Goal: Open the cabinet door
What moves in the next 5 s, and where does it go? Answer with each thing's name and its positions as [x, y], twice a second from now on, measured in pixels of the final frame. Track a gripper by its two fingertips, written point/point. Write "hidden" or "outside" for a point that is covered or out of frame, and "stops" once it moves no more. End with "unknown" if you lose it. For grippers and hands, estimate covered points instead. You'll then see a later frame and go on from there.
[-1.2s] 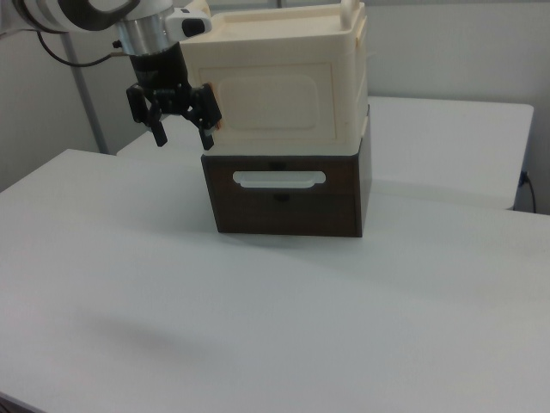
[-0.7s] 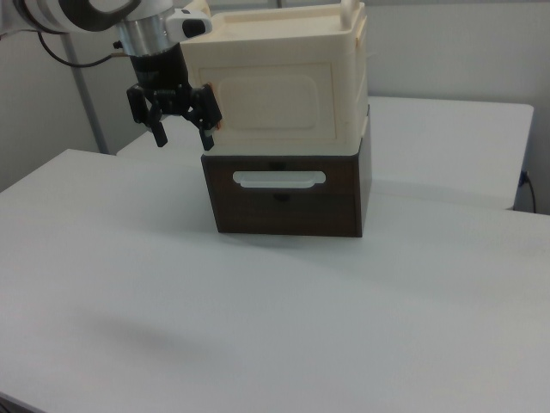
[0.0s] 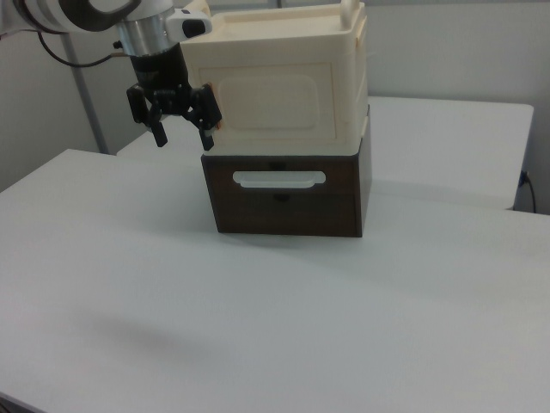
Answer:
gripper: [209, 148]/[166, 145] [210, 152]/[168, 149] [218, 150]/[177, 148] [226, 140]/[186, 140] [231, 115]/[201, 114] [220, 104]/[196, 100] [214, 98]/[195, 94] [216, 95]/[198, 92] [213, 95]/[206, 94] stops

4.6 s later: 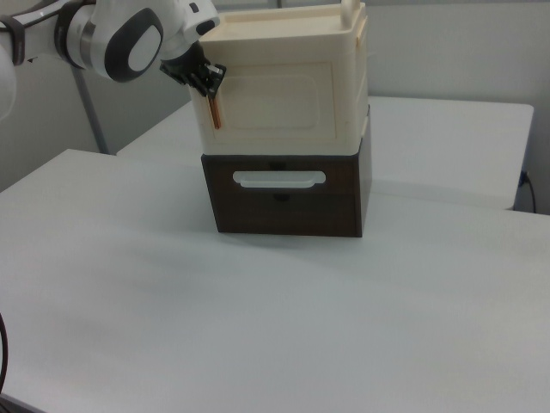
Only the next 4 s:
cream cabinet door with orange handle: [270, 103] [268, 106] [268, 110] [271, 117] [275, 125] [289, 128] [303, 132] [312, 134] [313, 134]
gripper: [213, 95]/[207, 94] [211, 101]/[204, 100] [208, 111]/[201, 110] [231, 131]/[205, 126] [270, 151]/[223, 141] [302, 164]/[252, 151] [290, 162]/[239, 151] [216, 138]/[172, 127] [199, 146]/[157, 140]

